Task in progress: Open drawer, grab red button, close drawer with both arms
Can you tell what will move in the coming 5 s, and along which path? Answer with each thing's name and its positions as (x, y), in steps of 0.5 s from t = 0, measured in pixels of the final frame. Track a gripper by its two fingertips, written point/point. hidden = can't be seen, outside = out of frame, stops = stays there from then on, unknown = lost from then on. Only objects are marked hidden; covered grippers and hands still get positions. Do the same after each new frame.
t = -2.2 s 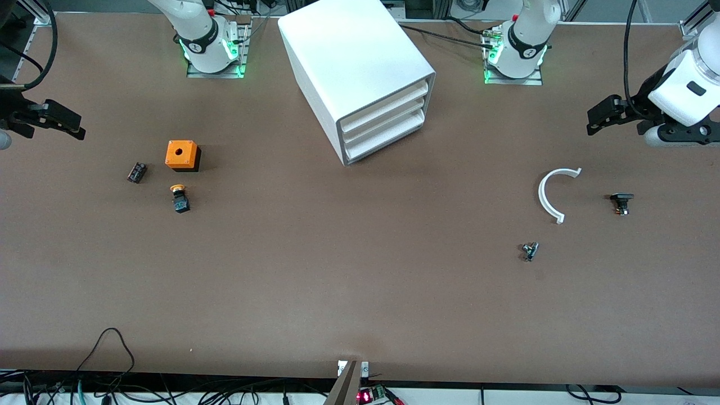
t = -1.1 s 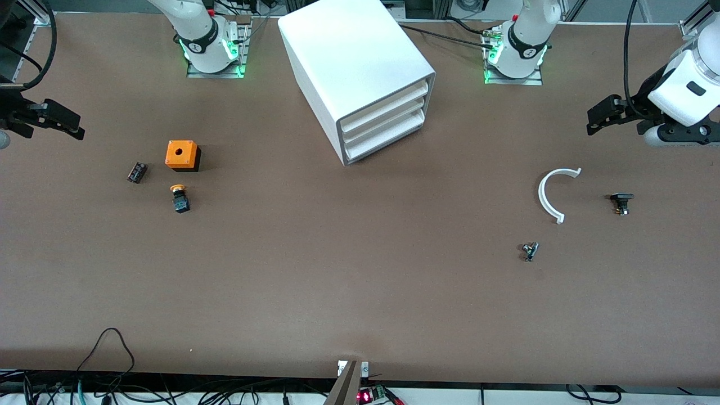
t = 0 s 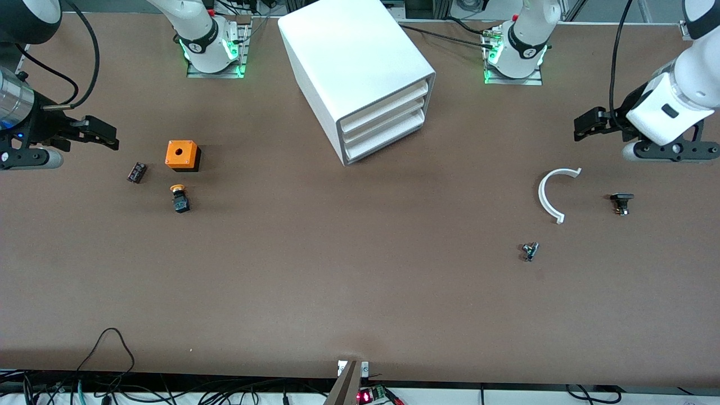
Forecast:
white drawer: (360, 79) (360, 79) (360, 79) (360, 79) (360, 79) (364, 85) (385, 121) (392, 133) stops
red push button: hidden hidden hidden hidden hidden hidden (396, 139) (403, 151) (404, 152) hidden hidden
robot's left gripper: (576, 137)/(620, 138) (528, 140)/(562, 143) (449, 141)/(470, 143) (411, 118)/(426, 126) (401, 109)/(415, 117) (395, 108)/(400, 111) (422, 156)/(426, 158) (441, 179)/(453, 185) (540, 175)/(570, 191) (611, 135)/(655, 145) (610, 133)/(655, 142)
robot's right gripper: (71, 147)/(115, 146) (81, 148)/(126, 145) (82, 148)/(126, 145) (82, 148)/(126, 145) (85, 148)/(130, 144) (91, 145)/(135, 140) (105, 140)/(149, 134) (159, 154)/(199, 143) (286, 150)/(316, 126) (371, 167)/(385, 134) (391, 176)/(392, 142)

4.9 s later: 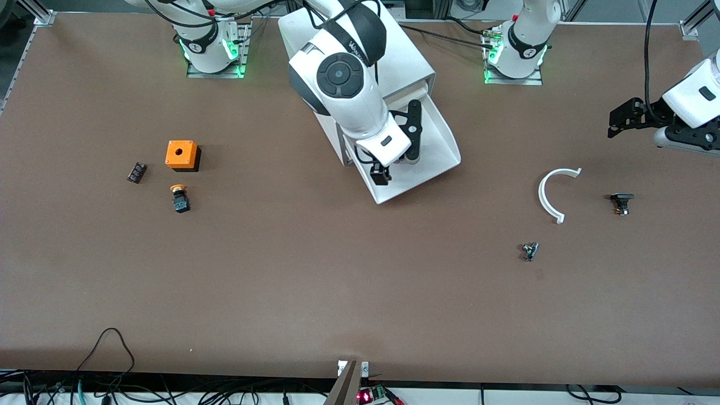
white drawer: (393, 134) (393, 134) (393, 134) (393, 134) (393, 134) (393, 134) (393, 134) (392, 133) (391, 131) (390, 129) (377, 107)
robot's left gripper: (610, 135)/(656, 143) (605, 132)/(650, 141) (609, 134)/(655, 144) (609, 136)/(656, 145) (610, 138)/(657, 147) (610, 141)/(656, 150) (610, 143)/(656, 152) (598, 160)/(641, 166) (483, 199)/(517, 197) (441, 197)/(471, 192) (407, 164)/(436, 161)
robot's right gripper: (386, 179)/(389, 144) (409, 167)/(407, 135) (411, 172)/(408, 142) (413, 166)/(408, 136) (411, 163)/(407, 146) (410, 161)/(408, 151) (412, 159)/(411, 147) (336, 197)/(342, 185) (249, 212)/(260, 204) (203, 197)/(215, 194) (208, 196)/(219, 194)

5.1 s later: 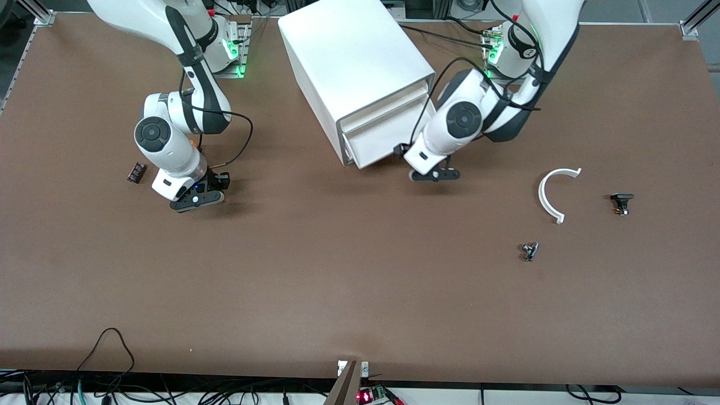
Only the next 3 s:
white drawer: (372, 99) (360, 79) stops
robot's left gripper: (401, 155)/(430, 154) (392, 133)/(421, 135) (416, 163)/(446, 161) (521, 172)/(556, 170) (613, 121)/(660, 124) (603, 126)/(650, 131) unknown
robot's right gripper: (209, 195)/(219, 193) (202, 194)/(226, 191) (175, 176)/(211, 172) (132, 155)/(174, 154) (52, 157)/(96, 164) (30, 148)/(77, 154) unknown

